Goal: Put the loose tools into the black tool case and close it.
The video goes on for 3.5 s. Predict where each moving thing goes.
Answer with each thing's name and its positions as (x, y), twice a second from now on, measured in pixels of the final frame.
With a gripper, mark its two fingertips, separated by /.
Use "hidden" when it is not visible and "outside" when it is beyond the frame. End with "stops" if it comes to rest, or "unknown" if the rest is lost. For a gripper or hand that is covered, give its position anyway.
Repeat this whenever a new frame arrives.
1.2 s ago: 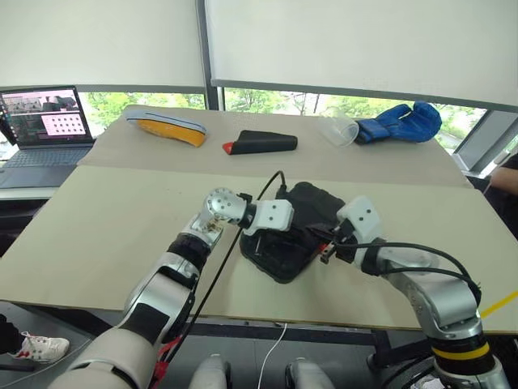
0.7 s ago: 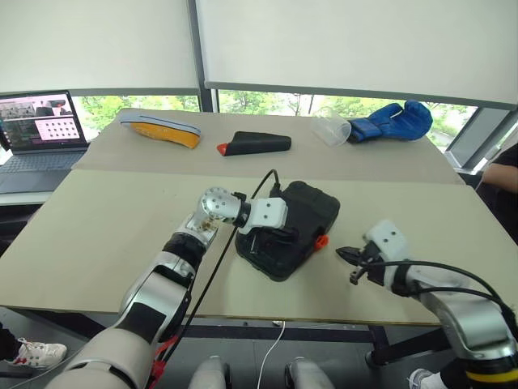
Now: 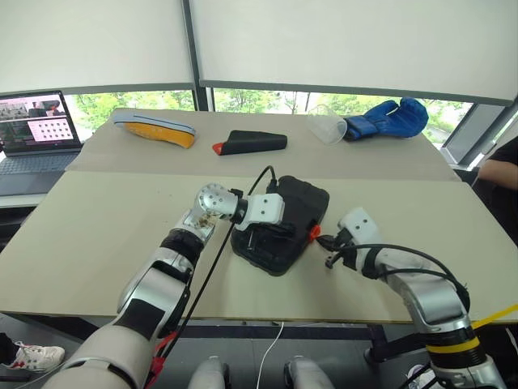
black tool case: (280, 225) (281, 225) (274, 221) (270, 220) (267, 218) (263, 218) stops
left gripper: (292, 233)/(293, 229) (293, 233)/(294, 229) (290, 231)/(291, 227) (287, 223)/(288, 219) (282, 211)/(283, 207) stops
right gripper: (316, 240)/(318, 237) (314, 242)/(316, 239) (311, 233)/(313, 229) (309, 227)/(311, 224) (307, 222)/(310, 219) (302, 214)/(305, 210) (298, 213)/(300, 210) (293, 212)/(296, 209)

